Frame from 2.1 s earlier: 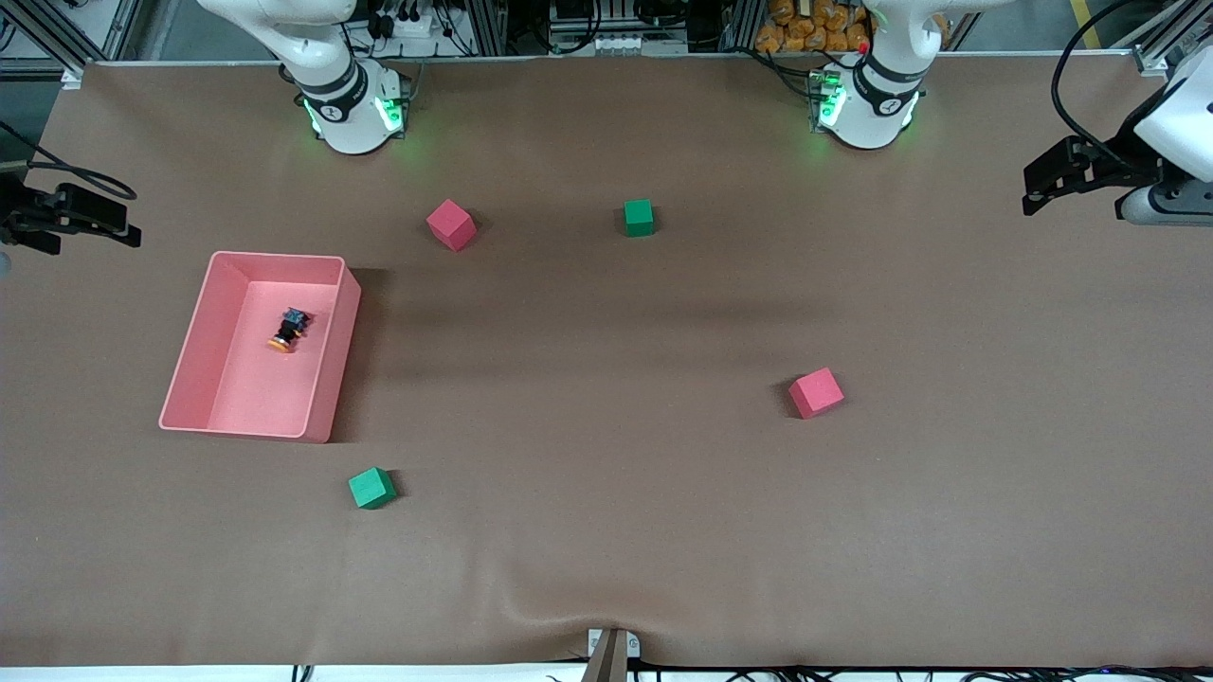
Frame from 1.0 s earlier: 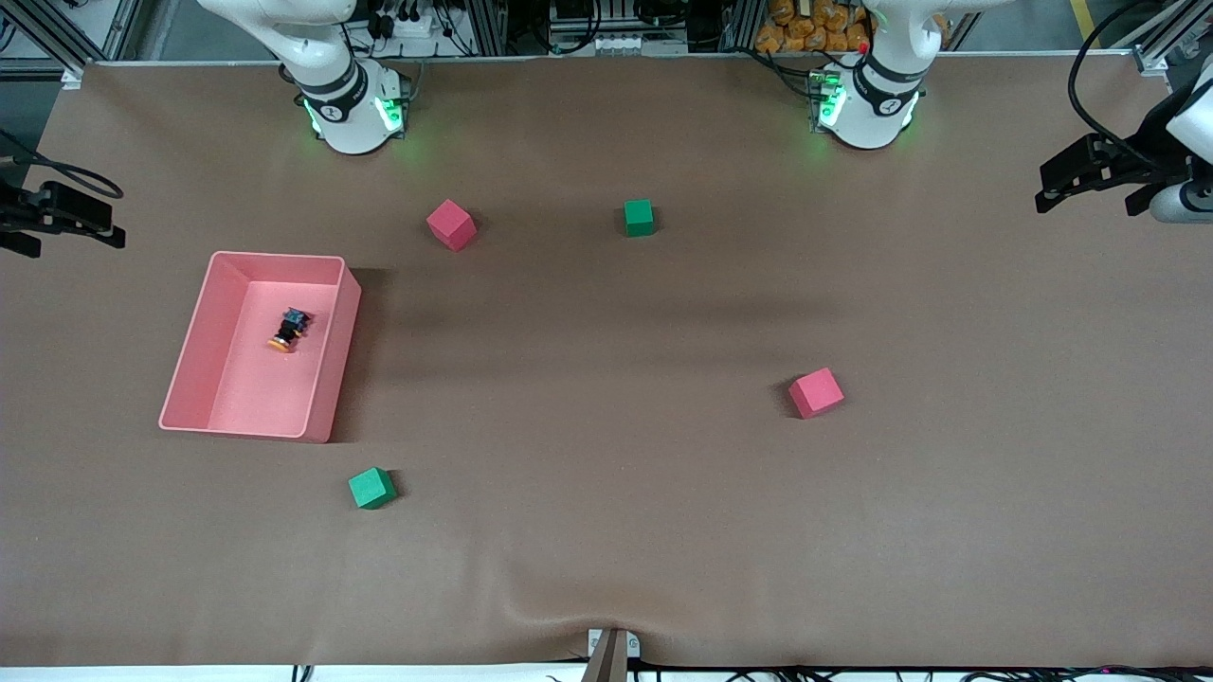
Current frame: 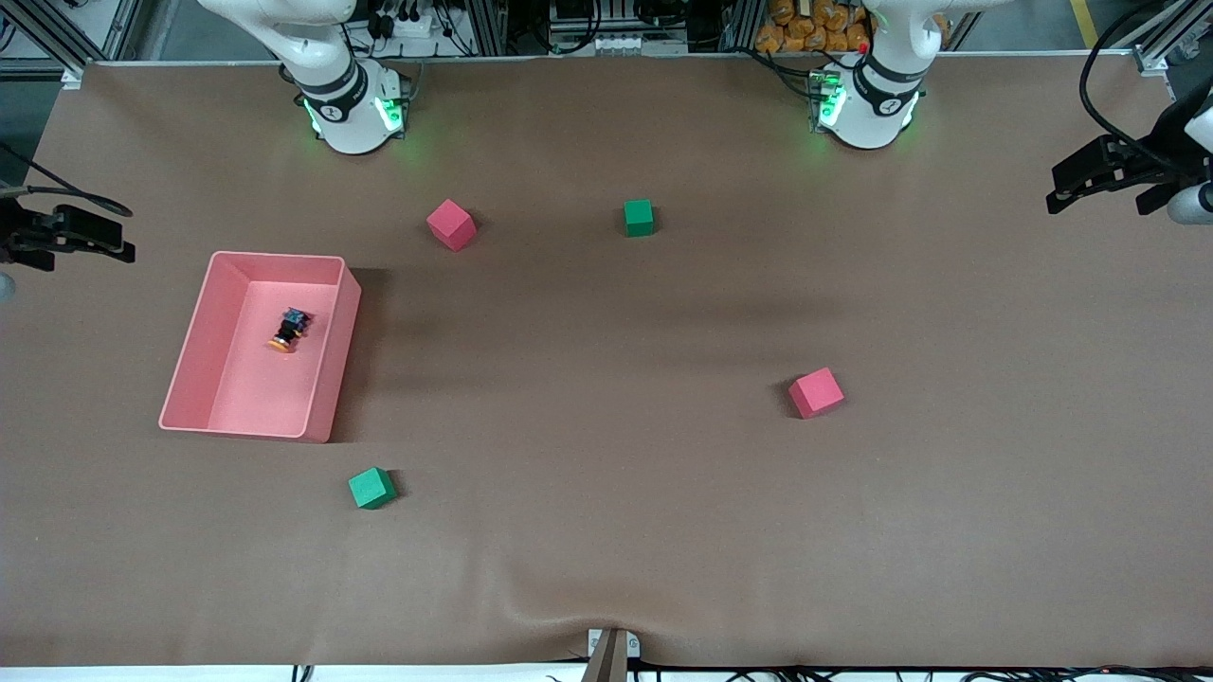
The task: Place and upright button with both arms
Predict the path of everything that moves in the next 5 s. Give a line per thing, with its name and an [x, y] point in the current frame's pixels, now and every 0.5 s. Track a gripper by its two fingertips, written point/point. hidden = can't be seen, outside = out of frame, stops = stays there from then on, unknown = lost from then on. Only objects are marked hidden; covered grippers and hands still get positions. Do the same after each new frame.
black push button with orange cap: [290, 330] [290, 330] [290, 330] [290, 330] [290, 330] [290, 330] [290, 330] [290, 330] [289, 331] [287, 336] [261, 361]
robot's right gripper: [57, 263]/[131, 254] [105, 295]/[171, 287] [180, 333]/[236, 326] [238, 330]/[286, 325] [241, 336]/[287, 336] [253, 330]/[298, 333] [267, 327]/[311, 330] [274, 323]/[315, 325] [289, 321]/[309, 322] [288, 327]/[308, 328] [261, 357]/[282, 357]

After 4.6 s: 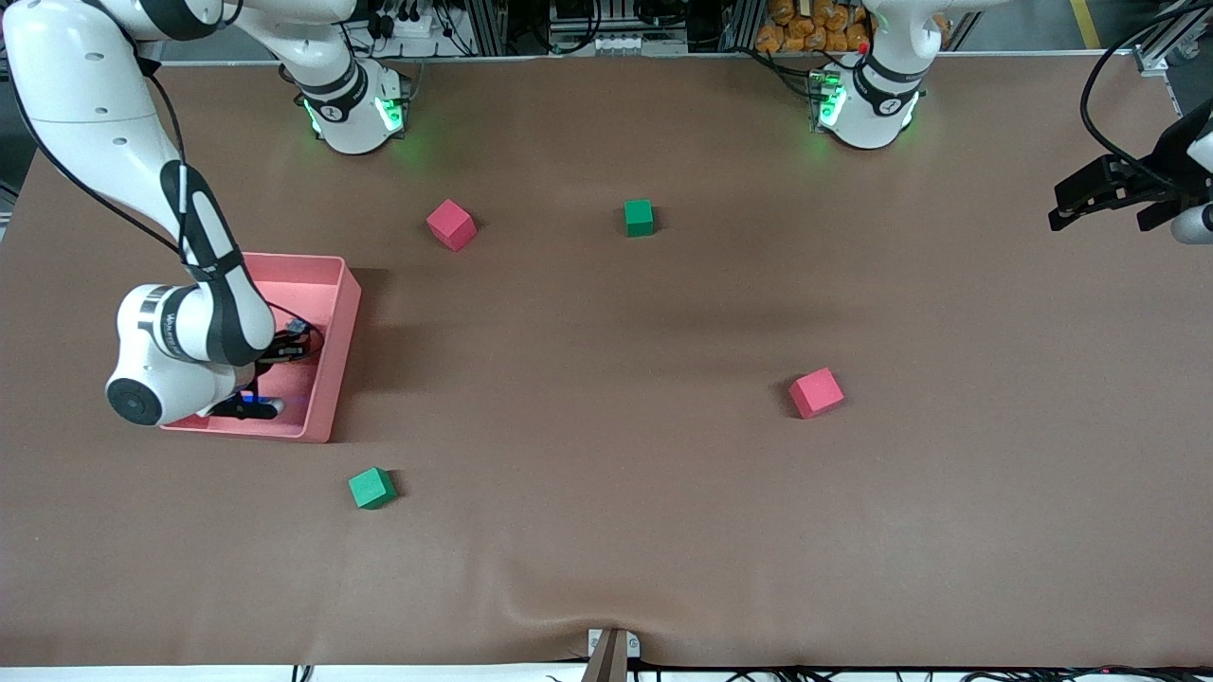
black push button with orange cap: [286, 337] [256, 366] [269, 378] [365, 362] [467, 344] [569, 327] hidden hidden hidden [576, 326] [576, 326]
robot's left gripper: [1056, 224]/[1138, 223] [1056, 226]/[1137, 225] [1056, 227]/[1138, 226] [1056, 227]/[1138, 226] [1055, 227]/[1137, 226] [1054, 228]/[1136, 227] [1055, 228]/[1136, 227] [1055, 229]/[1137, 227] [1042, 245]/[1122, 244] [969, 277]/[1044, 276] [851, 314]/[919, 315]
robot's right gripper: [286, 333]/[306, 333] [254, 361]/[276, 362] [263, 376]/[289, 373] [423, 356]/[447, 346] [529, 323]/[550, 317] [563, 318]/[584, 313] [562, 321]/[582, 314] [566, 316]/[587, 311] [559, 334]/[603, 326] [542, 358]/[592, 349] [368, 348]/[430, 336]

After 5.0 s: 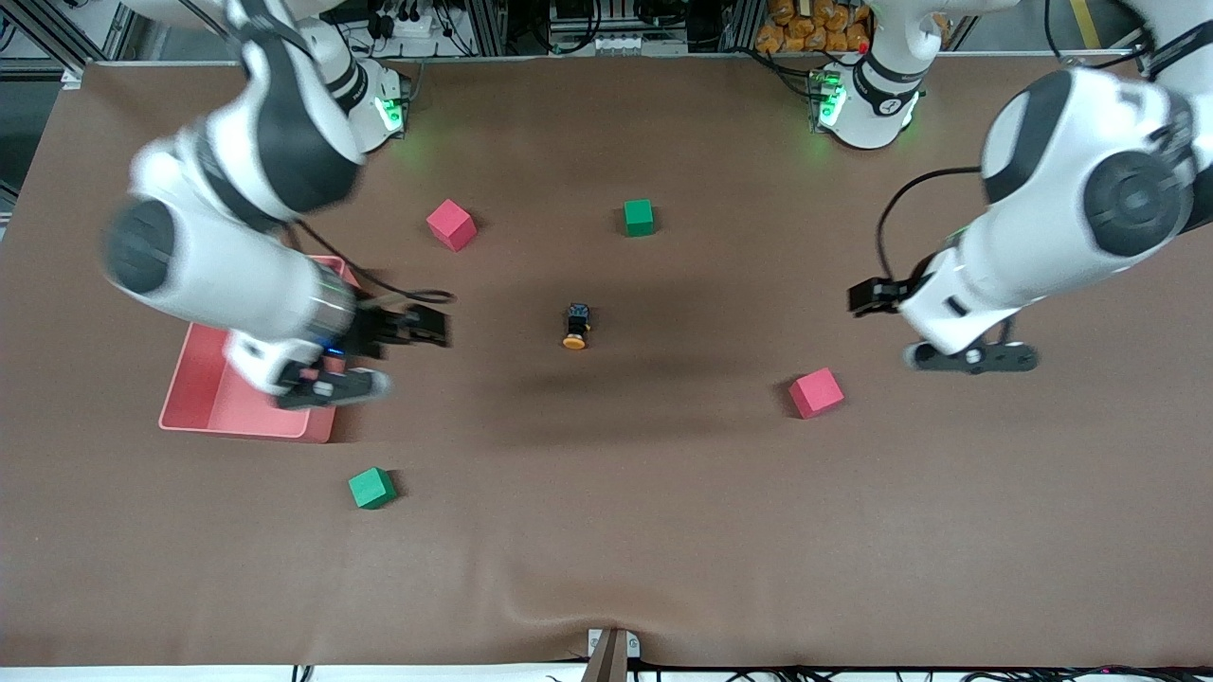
robot's left gripper: [859, 311]/[927, 312] [784, 356]/[847, 352] [696, 356]/[754, 355] [612, 343]/[666, 344] [579, 320]/[629, 324] [564, 309]/[613, 315] [558, 313]/[603, 319] [560, 314]/[601, 318] [562, 311]/[595, 314] [571, 317]/[592, 318] [573, 336]/[595, 333]
robot's right gripper: [385, 350]/[446, 339] [207, 318]/[278, 302] [75, 301]/[156, 286] [85, 274]/[158, 263] [66, 266]/[141, 256] [78, 269]/[153, 257] [77, 274]/[153, 258] [69, 274]/[147, 259] stops

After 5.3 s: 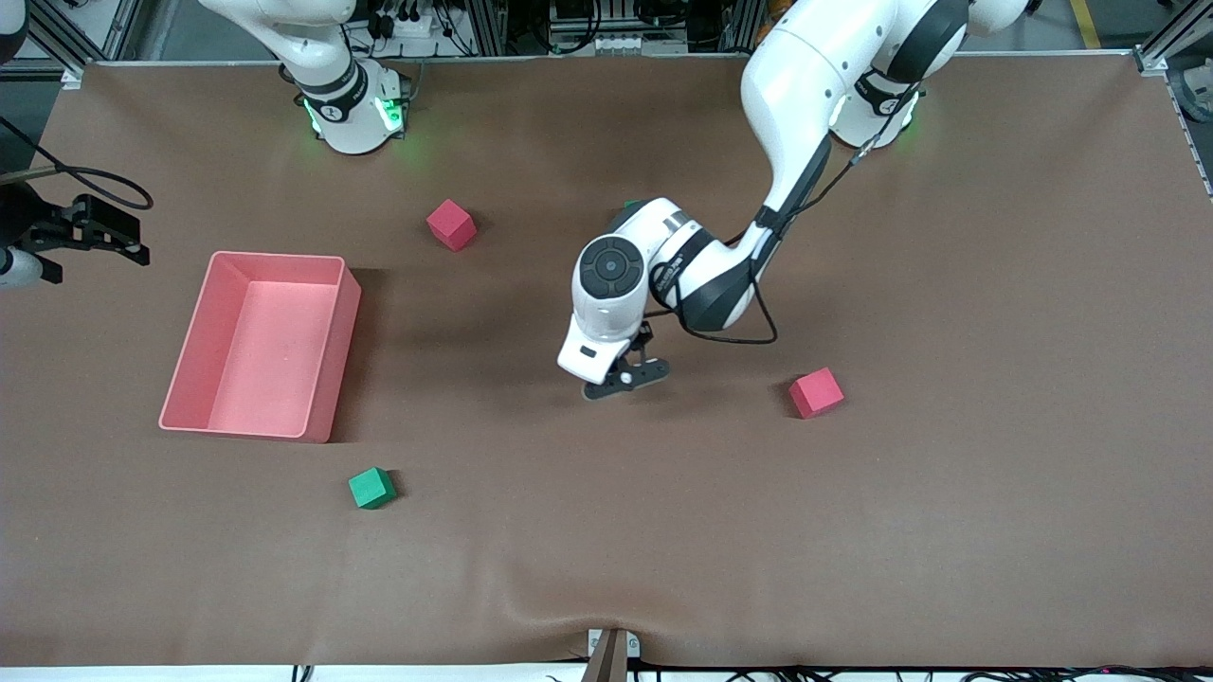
robot's left gripper: [593, 362]/[615, 355] [629, 408]/[650, 396] [626, 416]/[644, 402] [630, 415]/[648, 401] [630, 415]/[649, 403] [629, 410]/[648, 399] [612, 407]/[651, 385] [575, 375]/[615, 345] [582, 339]/[627, 303] [691, 342]/[746, 299] [843, 371]/[906, 330]

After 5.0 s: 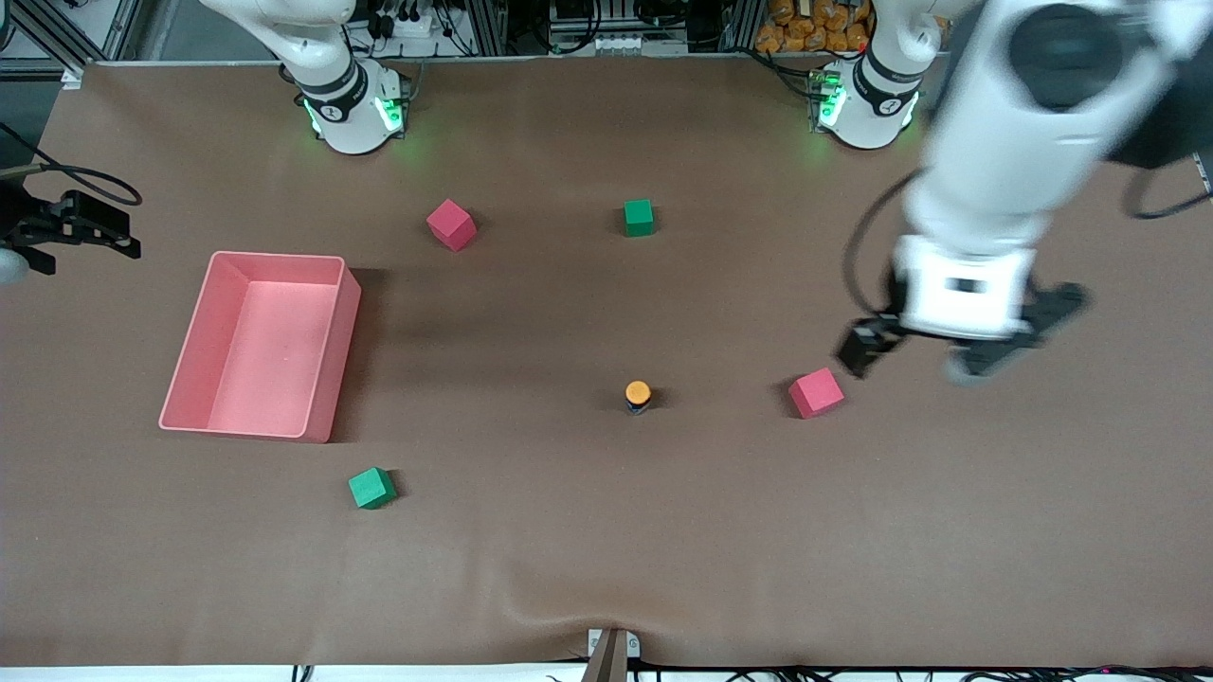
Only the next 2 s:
robot's left gripper: [860, 372]/[923, 332] [1022, 367]/[1086, 329] [1137, 316]/outside [1122, 258]/[1205, 240] [1083, 230]/[1165, 217]

